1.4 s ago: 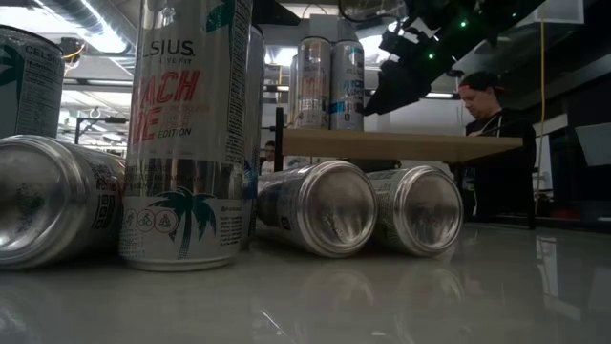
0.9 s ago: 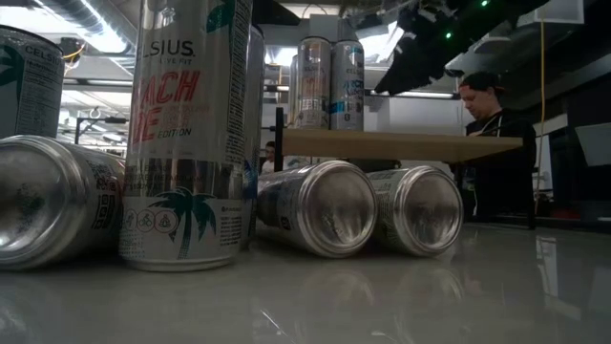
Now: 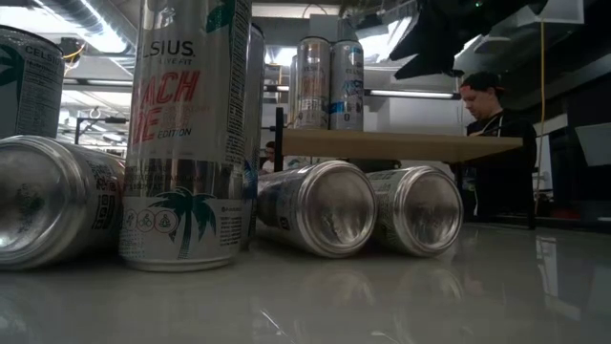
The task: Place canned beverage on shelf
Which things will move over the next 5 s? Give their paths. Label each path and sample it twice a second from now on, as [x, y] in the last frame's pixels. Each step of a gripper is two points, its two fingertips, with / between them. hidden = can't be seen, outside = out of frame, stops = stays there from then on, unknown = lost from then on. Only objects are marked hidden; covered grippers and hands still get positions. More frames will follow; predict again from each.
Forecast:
white Celsius Peach Vibe can: [19, 136] [19, 136] [19, 136] [19, 136] [19, 137] [19, 137] [21, 123] [32, 75] hidden hidden hidden
robot's left gripper: [234, 2]/outside [144, 8]/outside [53, 30]/outside [39, 52]/outside [39, 85]/outside [43, 97]/outside [39, 94]/outside [57, 37]/outside [125, 11]/outside [177, 45]/[178, 27] [252, 84]/[261, 70]
robot's right gripper: [390, 57]/[395, 76] [390, 33]/[394, 64] [376, 33]/[382, 69] [362, 39]/[370, 77] [363, 40]/[370, 77] [363, 40]/[370, 77] [363, 40]/[370, 77] [373, 38]/[376, 76] [383, 21]/[384, 63] stops

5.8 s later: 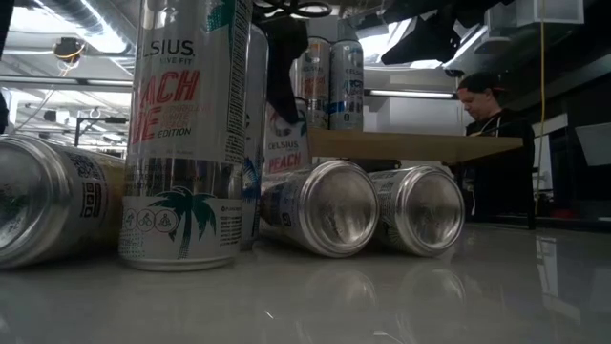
robot's left gripper: [278, 132]/[292, 123] [282, 130]/[300, 117] [284, 129]/[302, 115] [283, 100]/[300, 80] [245, 31]/[253, 1] outside [170, 10]/outside [180, 33]/[170, 6] [182, 30]/[173, 2] stops
robot's right gripper: [383, 23]/[383, 63] [383, 23]/[383, 63] [382, 21]/[382, 62] outside/[371, 44] outside outside/[304, 16] [266, 66]/[290, 83] [266, 95]/[290, 105] [270, 118]/[292, 125] [267, 127]/[290, 133] [269, 127]/[286, 133]

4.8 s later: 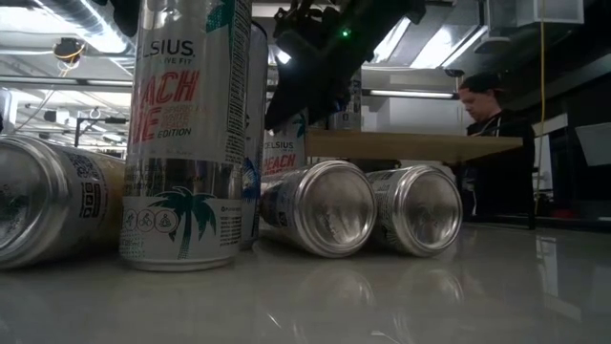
white Celsius Peach Vibe can: [283, 161] [298, 152] [344, 102] [395, 50] [400, 65] [379, 95] [375, 102] stops
robot's right gripper: [268, 127]/[289, 133] [275, 124]/[287, 131] [332, 64]/[336, 80] [386, 7]/[385, 29] [394, 35]/[395, 45] [377, 67]/[378, 73] [370, 86]/[373, 91] stops

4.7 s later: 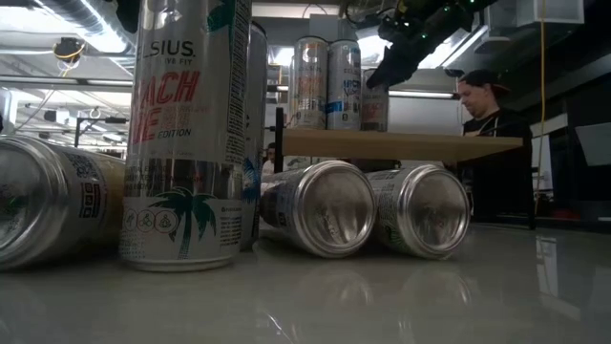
robot's left gripper: [187, 25]/outside [187, 25]/outside [187, 25]/outside [187, 25]/outside [187, 25]/outside [187, 25]/outside [181, 27]/outside [170, 22]/outside [174, 66]/[196, 17] [93, 131]/[137, 111] [102, 164]/[159, 154]
robot's right gripper: [368, 84]/[371, 90] [368, 84]/[371, 90] [368, 84]/[371, 90] [366, 81]/[371, 88] [366, 80]/[370, 88] [369, 68]/[372, 76] [366, 16]/[369, 30] outside outside outside outside

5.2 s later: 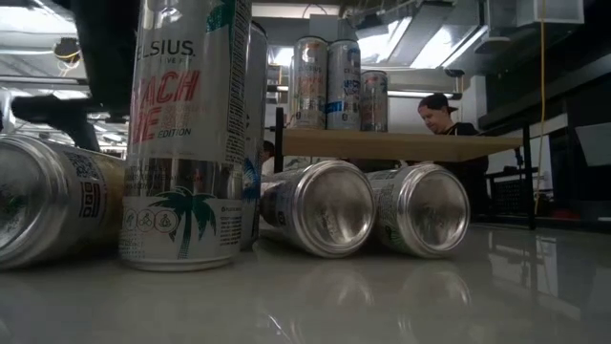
robot's left gripper: [110, 181]/[166, 172] [130, 215]/[183, 206] [148, 214]/[188, 206] [226, 172]/[254, 157] [261, 124]/[283, 103] [292, 76]/[309, 43] [320, 7]/outside outside stops
robot's right gripper: outside outside outside outside outside/[373, 6] outside/[373, 6] outside outside outside stops

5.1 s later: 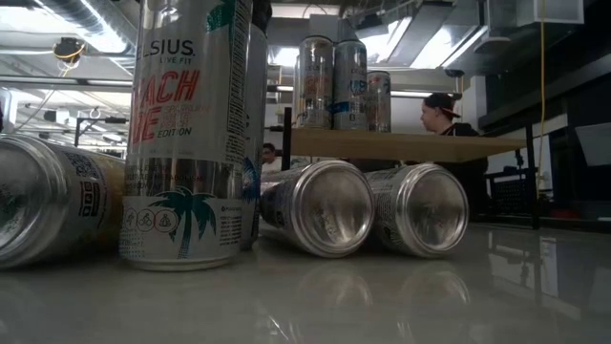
white can with red band: hidden [275, 1] [292, 4] [295, 13] [302, 22] [313, 35] [372, 84] [448, 117] [449, 118] [458, 163] [459, 164]
robot's left gripper: outside outside outside [318, 17]/outside [313, 34]/outside [311, 45]/outside [300, 72]/[316, 28] [294, 84]/[310, 44] stops
robot's right gripper: outside outside outside outside outside/[317, 6] outside/[319, 17] [375, 47]/[368, 66] [431, 83]/[442, 93] [431, 86]/[461, 92] [432, 129]/[463, 127] [431, 131]/[463, 129]

